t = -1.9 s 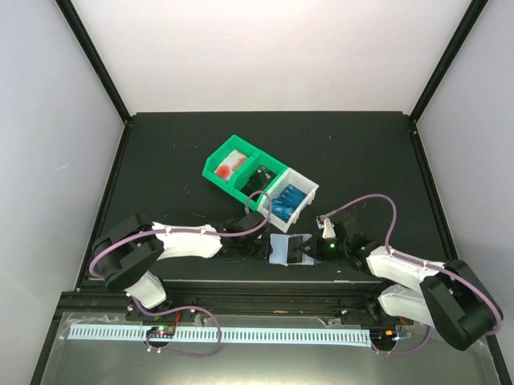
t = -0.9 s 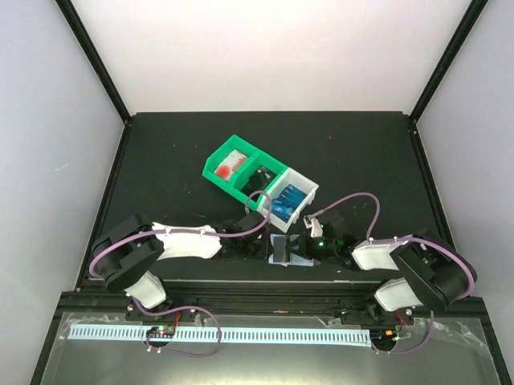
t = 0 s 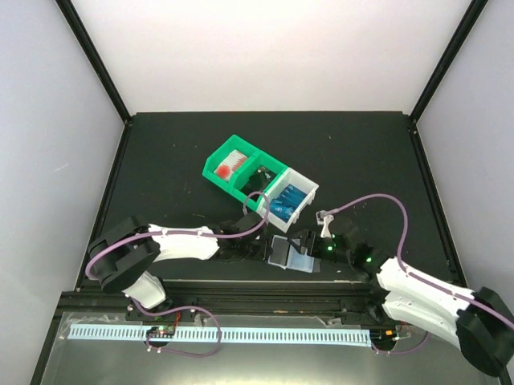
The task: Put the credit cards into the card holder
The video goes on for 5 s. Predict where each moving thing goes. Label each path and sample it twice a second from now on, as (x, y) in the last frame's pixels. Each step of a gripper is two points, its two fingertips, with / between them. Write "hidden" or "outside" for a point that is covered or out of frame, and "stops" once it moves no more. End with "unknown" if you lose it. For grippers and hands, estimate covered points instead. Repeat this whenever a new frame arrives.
robot's left gripper: (264, 251)/(272, 252) (240, 227)/(258, 226) (223, 225)/(241, 219) (225, 224)/(241, 217) (224, 211)/(240, 205) (228, 214)/(244, 207) (244, 212)/(252, 209) (248, 213)/(254, 211) stops
robot's right gripper: (288, 239)/(302, 242) (288, 208)/(309, 206) (272, 203)/(291, 194) (277, 209)/(294, 200) (280, 210)/(292, 203) (278, 212)/(290, 206) (276, 215)/(285, 210) (274, 216)/(281, 212) (271, 227)/(278, 223) (267, 228)/(275, 223) (266, 225)/(274, 221)

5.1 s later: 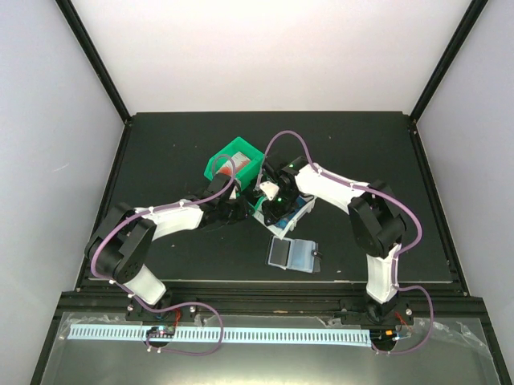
blue credit card: (286, 208) (286, 205) (285, 203) (283, 186) (282, 167) (281, 166) (279, 163) (278, 160) (272, 157) (257, 173) (244, 201)
blue credit card: hidden hidden hidden hidden (283, 167) (282, 165) (281, 162) (280, 159) (284, 152) (295, 154) (291, 190)
robot's left gripper: (248, 214)/(254, 212) (249, 214)/(254, 212) (248, 213)/(256, 210) (255, 199)/(270, 192) (275, 181)/(282, 170) (278, 166)/(278, 165) (277, 164)/(277, 163) (278, 162)/(278, 161) (271, 159)/(272, 158) (257, 172)/(257, 171) (242, 206)/(242, 205)
robot's right gripper: (266, 225)/(273, 221) (270, 222)/(274, 220) (277, 215)/(277, 214) (286, 186)/(287, 186) (284, 170)/(285, 171) (289, 170)/(292, 171) (292, 172)/(293, 173) (288, 170)/(289, 172) (290, 159)/(290, 159) (300, 156)/(300, 156) (295, 194)/(297, 194)

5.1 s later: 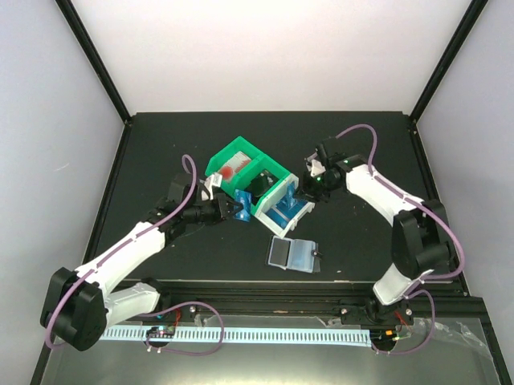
blue credit card: (243, 205) (254, 230) (253, 239) (250, 246) (254, 248) (269, 250) (282, 253) (291, 251) (290, 252) (292, 252) (294, 253)
robot's left gripper: (242, 207)/(242, 207) (251, 231)/(252, 231) (254, 251)/(255, 251) (247, 253)/(248, 252) (251, 249)/(252, 249) (273, 253)/(274, 253) (285, 257)/(285, 257) (289, 253)/(290, 253) (291, 253)/(292, 253) (289, 255)/(290, 254) (295, 257)/(298, 256)
robot's right gripper: (294, 196)/(297, 197) (303, 209)/(316, 213) (299, 257)/(313, 256) (280, 240)/(290, 239) (287, 228)/(297, 228) (308, 251)/(323, 252) (308, 257)/(323, 258) stops

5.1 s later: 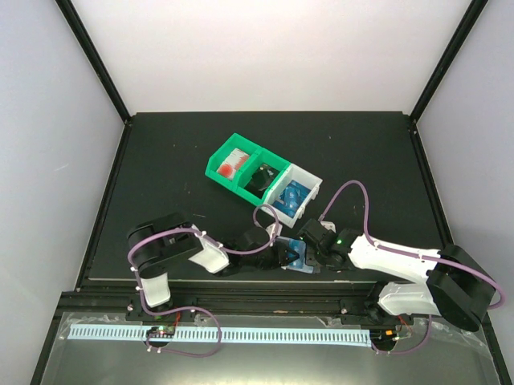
black card holder with clear sleeves: (293, 254) (293, 254) (294, 255) (295, 255) (296, 256) (299, 257) (298, 257) (293, 256) (282, 256) (277, 258) (277, 258)
robot's left gripper: (295, 258)/(298, 257) (283, 259)/(293, 257) (288, 255)/(293, 255) (293, 258)/(297, 258) (292, 258)/(303, 260) (296, 260)/(305, 262) (282, 246)/(299, 250) (252, 252)/(271, 253) (251, 252)/(257, 252) (250, 252)/(255, 252) (238, 249)/(248, 248)
robot's right gripper: (310, 256)/(321, 257) (310, 256)/(321, 257) (309, 256)/(321, 257) (311, 256)/(322, 257) (312, 255)/(324, 256) (314, 253)/(325, 254) (322, 248)/(327, 249) (311, 242)/(312, 242) (289, 239)/(290, 239) (270, 245)/(272, 246) (259, 246)/(271, 246)

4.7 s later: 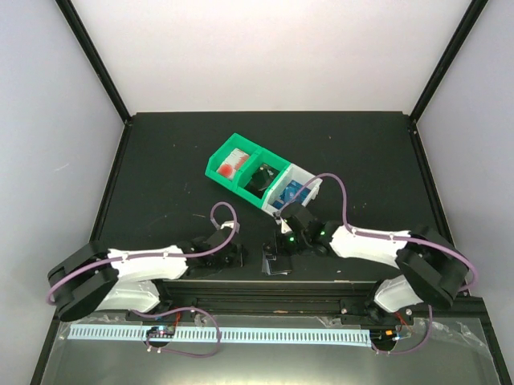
black card holder with clear sleeves: (277, 258) (276, 258) (276, 258) (276, 257) (272, 258) (269, 259) (267, 259) (265, 257) hidden hidden hidden
robot's left gripper: (241, 253)/(247, 252) (236, 247)/(251, 247) (230, 252)/(246, 253) (247, 268)/(260, 269) (249, 270)/(264, 270) (255, 265)/(264, 265) (255, 266)/(260, 265) (255, 266)/(261, 264) (236, 258)/(255, 257) (219, 243)/(241, 241) (208, 235)/(230, 230)
robot's right gripper: (264, 248)/(266, 248) (260, 236)/(275, 236) (279, 246)/(296, 246) (278, 256)/(291, 256) (271, 257)/(282, 258) (268, 258)/(278, 259) (268, 261)/(279, 263) (267, 259)/(270, 260) (288, 242)/(292, 242) (337, 245)/(342, 244) (297, 255)/(306, 252)

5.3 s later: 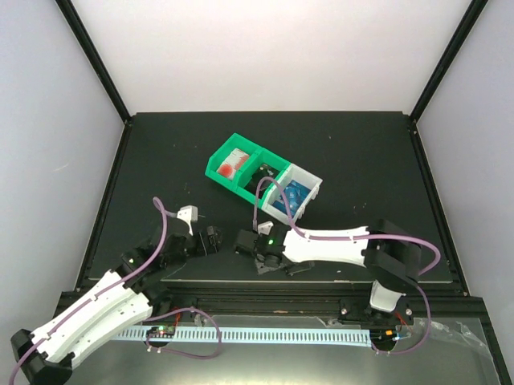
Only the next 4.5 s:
black card holder with clear sleeves: (296, 257) (296, 257) (296, 257) (294, 258) (290, 259) (286, 261) (284, 261) stops
robot's left gripper: (201, 236)/(225, 232) (227, 246)/(245, 243) (243, 254)/(258, 250) (247, 263)/(264, 259) (264, 260)/(282, 258) (267, 262)/(281, 261) (270, 262)/(280, 261) stops
robot's right gripper: (263, 262)/(281, 255) (291, 249)/(310, 247) (304, 247)/(319, 245) (306, 247)/(307, 246) (300, 252)/(300, 252) (293, 258)/(294, 258) (291, 260)/(292, 259) (290, 260)/(290, 260) (289, 261)/(289, 261) (286, 262)/(286, 262)

